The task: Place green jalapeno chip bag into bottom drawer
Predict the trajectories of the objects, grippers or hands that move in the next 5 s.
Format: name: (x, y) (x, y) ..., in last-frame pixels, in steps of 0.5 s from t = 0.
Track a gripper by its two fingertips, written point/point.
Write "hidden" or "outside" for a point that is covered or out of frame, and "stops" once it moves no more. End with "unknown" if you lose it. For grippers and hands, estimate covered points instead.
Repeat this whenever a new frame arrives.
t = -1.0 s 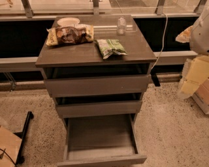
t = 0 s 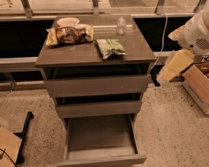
green jalapeno chip bag: (111, 48) (111, 48) (111, 48) (111, 48) (111, 48) (111, 47) (111, 46) (112, 46) (113, 47) (115, 55) (111, 74)
robot gripper: (161, 82)/(159, 77) (157, 83)/(154, 78) (143, 78)/(141, 74) (126, 71)/(125, 68) (115, 67)/(113, 64) (113, 61)/(112, 58) (111, 56)/(111, 53) (113, 52)/(113, 49) (120, 49)/(121, 47) (123, 57)/(124, 54) (120, 74)/(121, 71)

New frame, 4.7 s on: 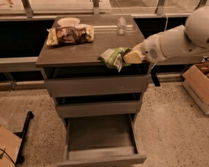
green jalapeno chip bag: (116, 58) (108, 82) (101, 105) (100, 113) (103, 122) (100, 123) (101, 126) (104, 130) (106, 134) (108, 137) (109, 138)
robot gripper: (124, 59)/(125, 56) (117, 81)/(119, 78) (111, 104)/(112, 100) (109, 112)/(111, 109) (110, 121)/(111, 118) (107, 122)/(109, 119) (108, 126)/(109, 123) (110, 130)/(111, 128) (112, 135)/(113, 132) (113, 138)/(114, 136) (114, 140)/(115, 137)

